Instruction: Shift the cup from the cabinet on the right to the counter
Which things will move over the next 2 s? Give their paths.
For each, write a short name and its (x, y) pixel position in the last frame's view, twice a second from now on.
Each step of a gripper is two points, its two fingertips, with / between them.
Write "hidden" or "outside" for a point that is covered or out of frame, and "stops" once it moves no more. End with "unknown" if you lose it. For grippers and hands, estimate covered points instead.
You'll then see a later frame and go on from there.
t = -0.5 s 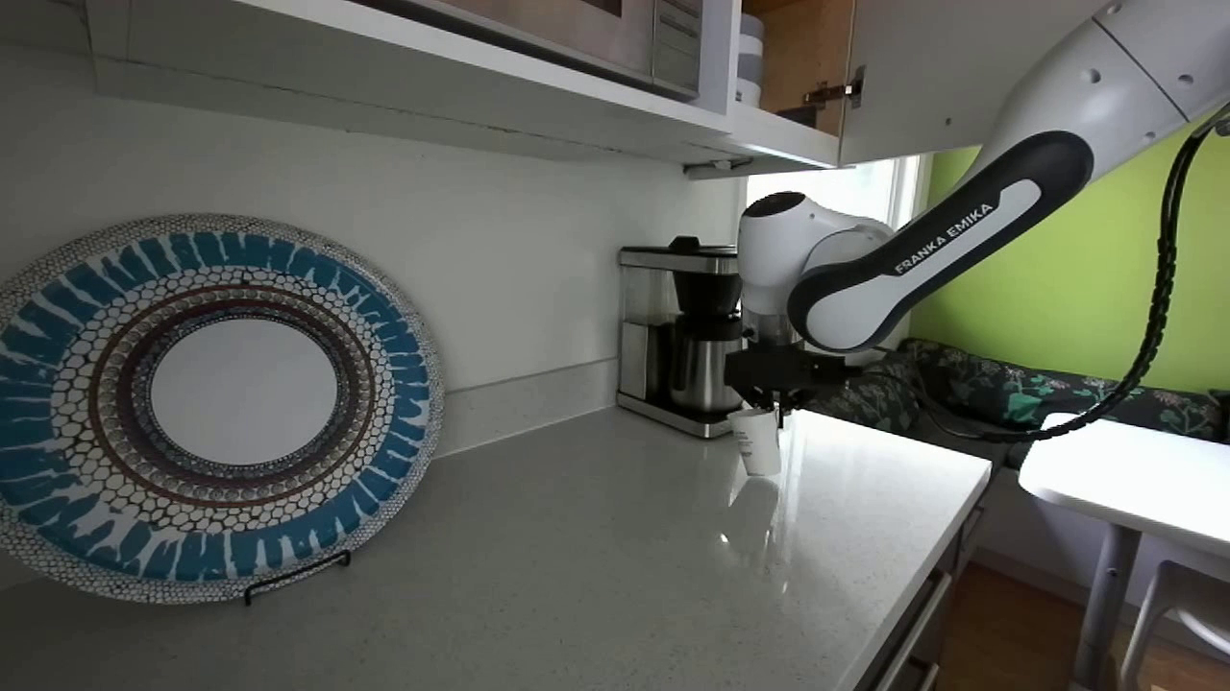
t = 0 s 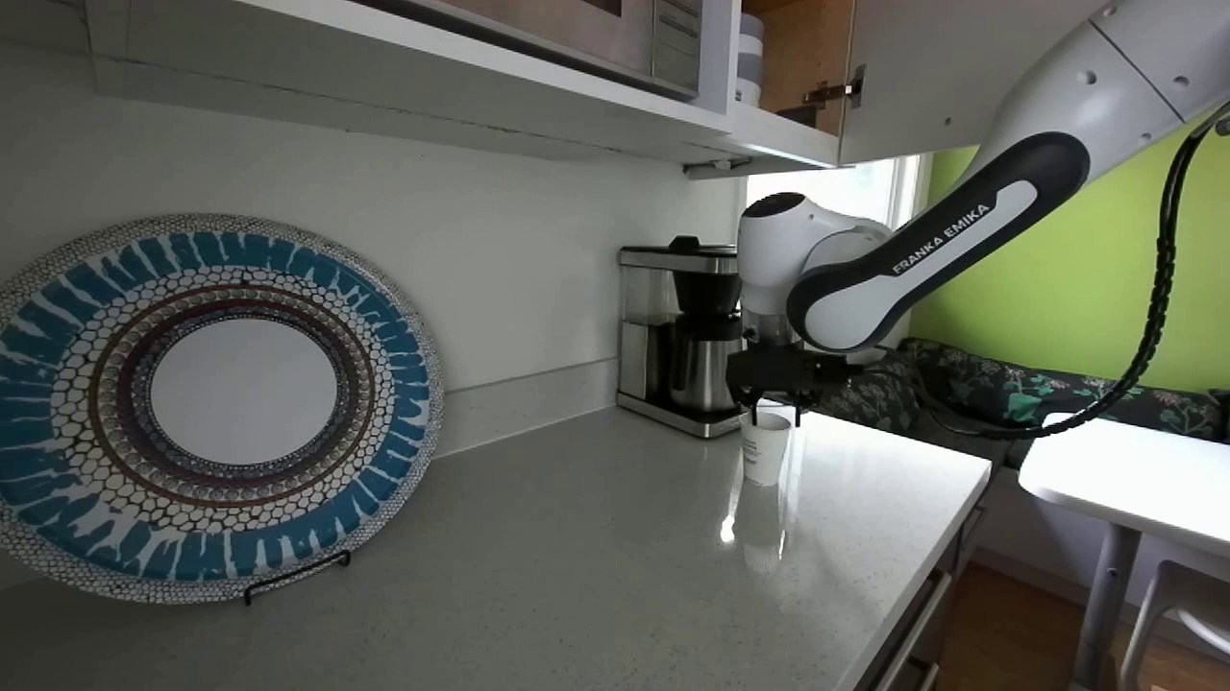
gripper: (795, 422)/(757, 421) (806, 381)/(748, 382) (829, 344)/(770, 349) (865, 312)/(803, 320) (886, 293)/(821, 297)

